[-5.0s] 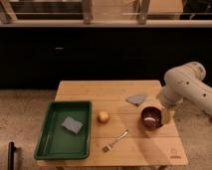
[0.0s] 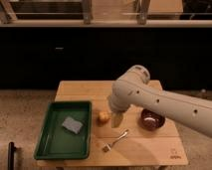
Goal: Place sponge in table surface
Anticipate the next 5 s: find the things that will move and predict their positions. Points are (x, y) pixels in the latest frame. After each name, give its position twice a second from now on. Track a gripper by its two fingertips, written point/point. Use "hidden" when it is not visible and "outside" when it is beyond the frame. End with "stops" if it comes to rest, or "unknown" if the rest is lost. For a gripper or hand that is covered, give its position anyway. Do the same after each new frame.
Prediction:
robot's right gripper: (114, 124)/(109, 98) (104, 124)/(99, 98) (96, 123)/(92, 98) (91, 123)/(87, 97) (86, 123)/(82, 97) (83, 122)/(79, 96) (80, 122)/(77, 97) (78, 121)/(76, 96) (78, 120)/(77, 95) (77, 120)/(76, 96) (75, 119)/(75, 96)

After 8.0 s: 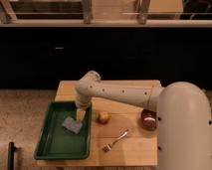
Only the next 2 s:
robot's right gripper: (78, 120)/(78, 100) (69, 126)/(71, 106) (68, 130)/(71, 110) (69, 132)/(74, 111) (67, 134)/(73, 113)

